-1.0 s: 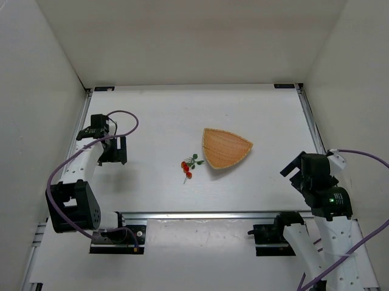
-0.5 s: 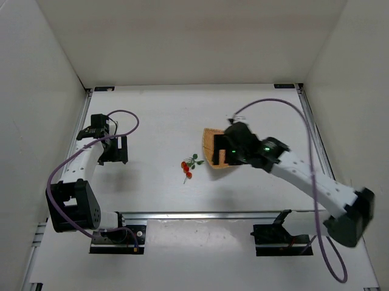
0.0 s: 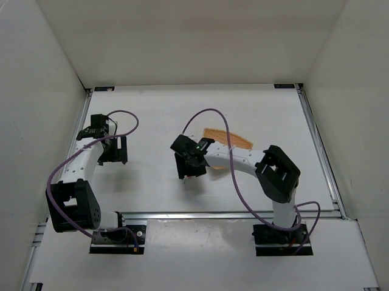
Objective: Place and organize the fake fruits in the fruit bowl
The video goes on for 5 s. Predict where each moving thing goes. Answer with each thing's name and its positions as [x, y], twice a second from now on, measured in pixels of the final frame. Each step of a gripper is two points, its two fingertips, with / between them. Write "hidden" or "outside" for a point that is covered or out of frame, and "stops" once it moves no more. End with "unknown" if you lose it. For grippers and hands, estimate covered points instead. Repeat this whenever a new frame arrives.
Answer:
single red fake cherry with stem: [188, 176] hidden hidden hidden hidden hidden [227, 146] hidden hidden hidden [227, 146]
robot's left gripper: [103, 164]/[124, 162] [102, 164]/[123, 163] [102, 164]/[123, 163] [102, 164]/[123, 163] [102, 164]/[123, 163] [102, 164]/[123, 163] [103, 164]/[123, 163] [109, 163]/[129, 162] [128, 149]/[144, 152] [121, 133]/[140, 139] [136, 143]/[152, 156]
robot's right gripper: [182, 177]/[195, 175] [180, 175]/[191, 174] [186, 173]/[189, 173] [187, 177]/[187, 177] [184, 173]/[184, 173] [210, 141]/[213, 142] [192, 149]/[210, 146] [177, 166]/[190, 162] [180, 168]/[185, 167] [181, 164]/[186, 163] [219, 138]/[224, 139]

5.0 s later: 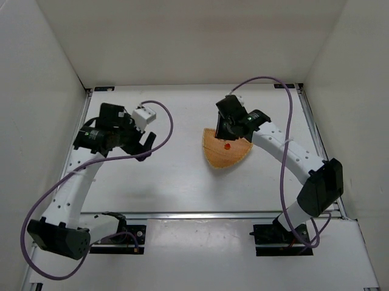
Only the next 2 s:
robot's left gripper: [134, 140]/[151, 153] [152, 160]/[164, 176] [145, 162]/[158, 177] [119, 163]/[137, 172] [117, 162]/[136, 170]
robot's right gripper: [217, 136]/[222, 137] [220, 145]/[237, 148] [266, 126]/[285, 138] [282, 168]/[300, 184] [280, 169]/[298, 185]

